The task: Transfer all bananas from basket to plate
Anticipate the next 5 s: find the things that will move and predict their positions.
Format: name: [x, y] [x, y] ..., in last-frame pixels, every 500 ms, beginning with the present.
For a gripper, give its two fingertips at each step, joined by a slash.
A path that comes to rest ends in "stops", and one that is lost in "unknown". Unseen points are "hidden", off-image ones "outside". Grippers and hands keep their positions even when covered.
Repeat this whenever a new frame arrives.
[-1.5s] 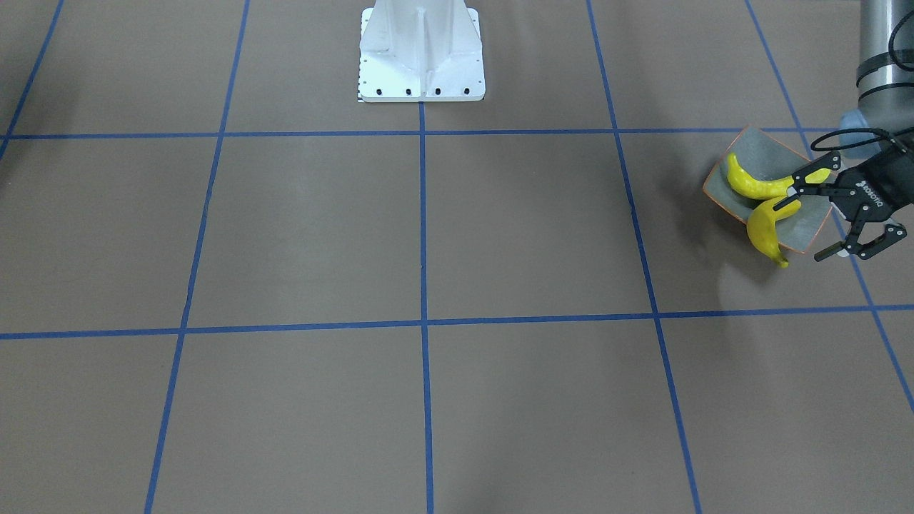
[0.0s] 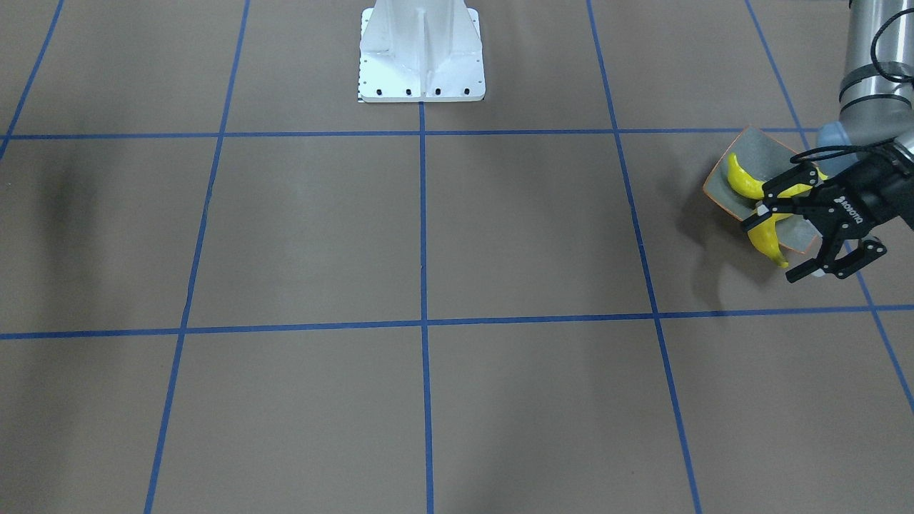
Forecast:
yellow banana: hidden hidden hidden [314, 221] [378, 185] [417, 163] [430, 155] [471, 159] [531, 171] [592, 184] [667, 180]
robot's left gripper: [785, 276]/[742, 230] [678, 271]/[638, 230] [559, 218]/[524, 178] [501, 181]/[466, 135] [481, 160]/[448, 112] [471, 150]/[439, 101] [461, 144]/[439, 108] [456, 137]/[442, 115] [463, 144]/[450, 123] [547, 170]/[535, 152] [703, 165]/[691, 147]
robot's right gripper: outside [68, 271]/[40, 270] [230, 261]/[208, 260] [347, 231]/[324, 233] [413, 195]/[390, 202] [441, 172]/[418, 181] [450, 165]/[427, 175] [452, 166]/[428, 176] [443, 156]/[392, 180] [333, 192]/[284, 208] [203, 237]/[151, 244]

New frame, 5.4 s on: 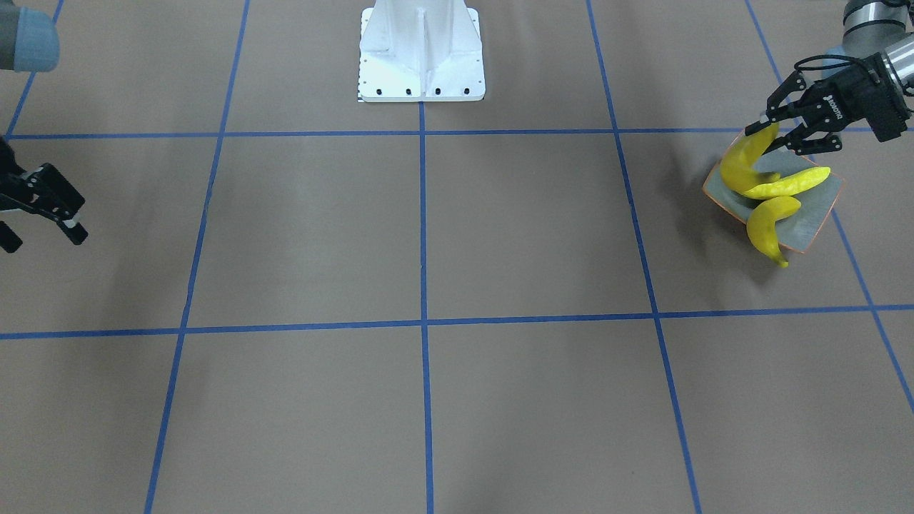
yellow banana: [745, 161] [755, 176] [764, 190] stops
robot's left gripper: [757, 153]/[745, 135] [780, 169]/[768, 153] [790, 183]/[773, 162] [800, 201]/[770, 163] [794, 220]/[763, 180] [790, 228]/[757, 187] stops
robot's right gripper: [81, 242]/[21, 250] outside outside outside outside outside outside outside outside outside outside

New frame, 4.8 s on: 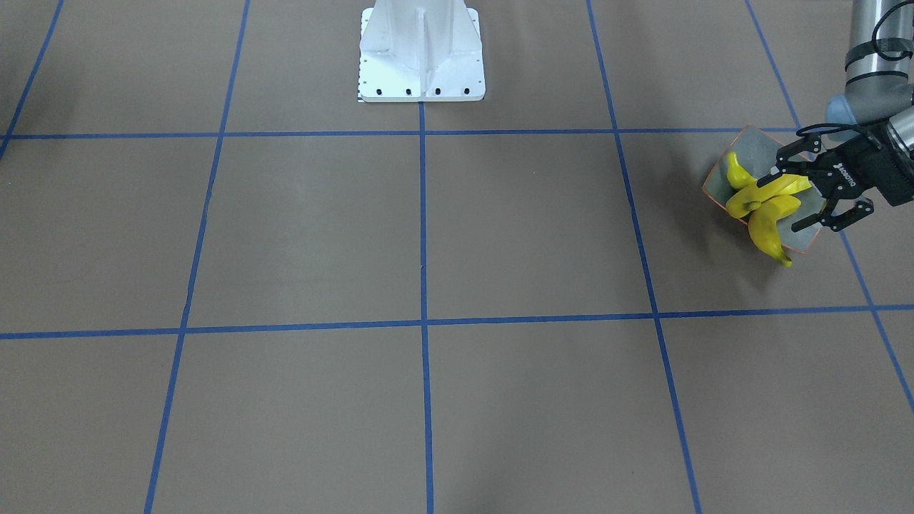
long yellow banana: hidden hidden hidden hidden hidden hidden [328, 263] [383, 234] [425, 209] [442, 201] [460, 205]
robot's left gripper: [791, 228]/[758, 187] [791, 228]/[758, 187] [790, 228]/[758, 188] [781, 235]/[748, 194] [736, 261]/[699, 219] [615, 251]/[578, 204] [512, 212]/[478, 162] [488, 201]/[454, 150] [483, 195]/[451, 143] [471, 185]/[443, 137] [459, 174]/[445, 151]
robot's right gripper: outside outside outside outside [2, 289]/outside [204, 303]/[180, 304] [327, 269]/[301, 268] [400, 230]/[373, 228] [441, 205]/[414, 204] [448, 198]/[421, 197] [452, 198]/[423, 199]

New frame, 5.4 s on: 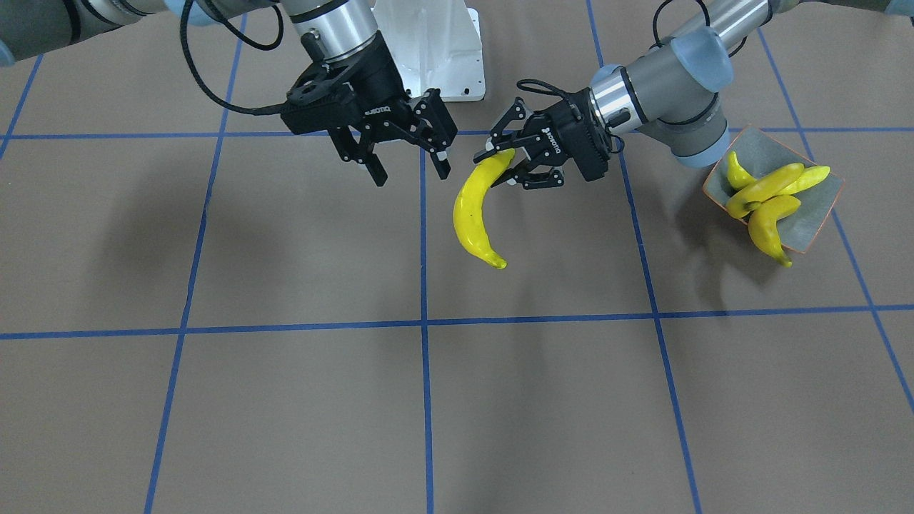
long yellow banana: [476, 208] [597, 208] [666, 196] [735, 184] [799, 175] [807, 197] [812, 203] [815, 200] stops
robot's left gripper: [490, 183]/[476, 162] [614, 182]/[602, 162] [733, 165]/[722, 145] [782, 146]/[772, 128] [799, 150]/[788, 134] [802, 173]/[790, 159] [800, 174]/[788, 160] [798, 169]/[781, 147] [798, 168]/[779, 144] [797, 179]/[775, 148] [856, 232]/[821, 207]
robot's right gripper: [444, 177]/[385, 184] [322, 226]/[262, 229] [241, 251]/[179, 253] [234, 253]/[172, 255] [234, 253]/[171, 256] [233, 254]/[171, 256] [233, 254]/[171, 256] [233, 255]/[170, 257] [231, 254]/[168, 256] [194, 262]/[131, 262] [102, 277]/[32, 275]

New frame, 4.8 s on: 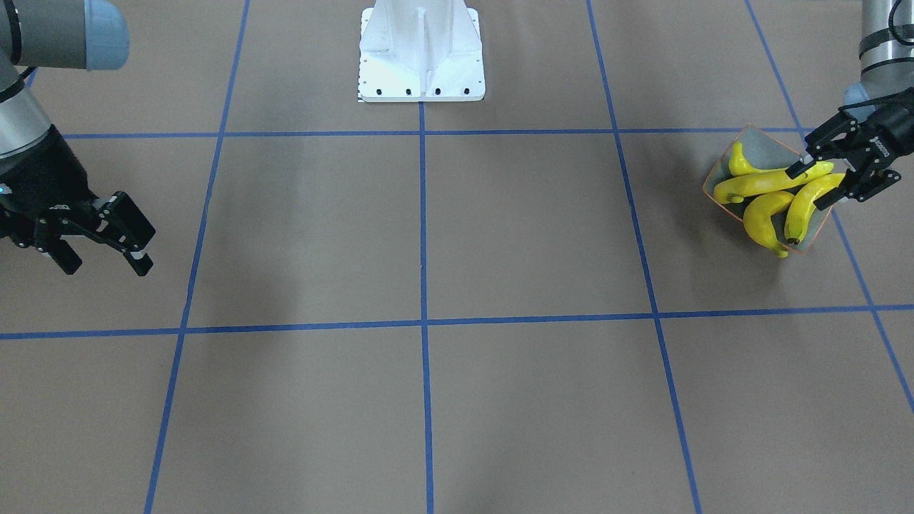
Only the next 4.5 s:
robot's left gripper: [814, 205]/[788, 176] outside/[885, 229] outside outside outside outside outside outside stops
robot's right gripper: [148, 271]/[82, 270] [67, 277]/outside [14, 257]/outside outside outside outside outside stops

